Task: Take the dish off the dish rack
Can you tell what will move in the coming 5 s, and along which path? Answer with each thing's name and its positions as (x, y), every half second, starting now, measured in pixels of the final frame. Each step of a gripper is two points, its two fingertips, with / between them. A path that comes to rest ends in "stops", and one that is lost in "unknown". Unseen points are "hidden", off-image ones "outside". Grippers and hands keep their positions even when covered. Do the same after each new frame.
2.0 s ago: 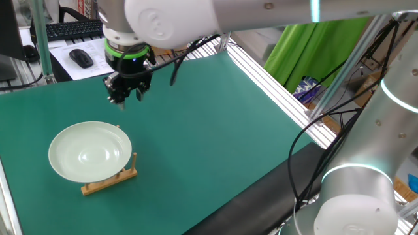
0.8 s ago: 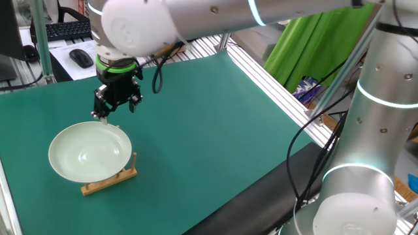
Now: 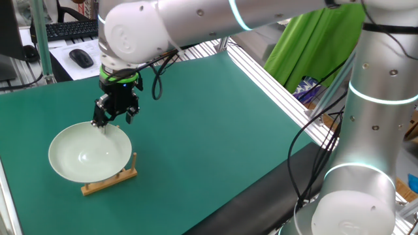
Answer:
pale green dish: (90, 152) (90, 152) (91, 149) (91, 147) (90, 145) (89, 143) (97, 140) (106, 135) (113, 130) stops
gripper: (104, 134)/(128, 125) (106, 138)/(128, 129) (113, 137)/(123, 133) (114, 133)/(120, 131) (118, 129)/(120, 129) (121, 126)/(122, 125) (131, 120)/(132, 120) (138, 113)/(138, 113) stops

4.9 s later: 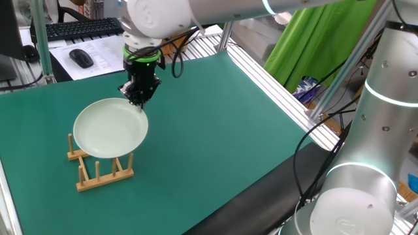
pale green dish: (110, 128) (114, 125) (123, 118) (137, 105) (146, 99) (153, 95) (157, 98) (156, 104) (155, 111) (157, 119) (157, 119)
wooden dish rack: (100, 163) (100, 162) (102, 160) (108, 151) stops
gripper: (140, 111)/(141, 111) (142, 110)/(142, 110) (152, 100)/(153, 100) (162, 84)/(162, 84) (170, 82)/(171, 82) (176, 77)/(177, 77) (179, 81)/(180, 80) (178, 91)/(179, 90) (177, 92)/(177, 92) (175, 93)/(180, 90) (175, 87)/(182, 83)

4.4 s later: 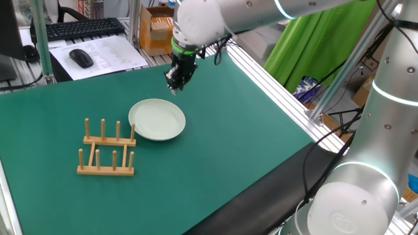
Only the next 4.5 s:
gripper: (176, 93)/(180, 91) (175, 88)/(182, 84) (175, 81)/(177, 81) (175, 81)/(176, 80) (174, 80)/(176, 80) (175, 81)/(176, 80) (175, 80)/(176, 80) (167, 86)/(167, 86) stops

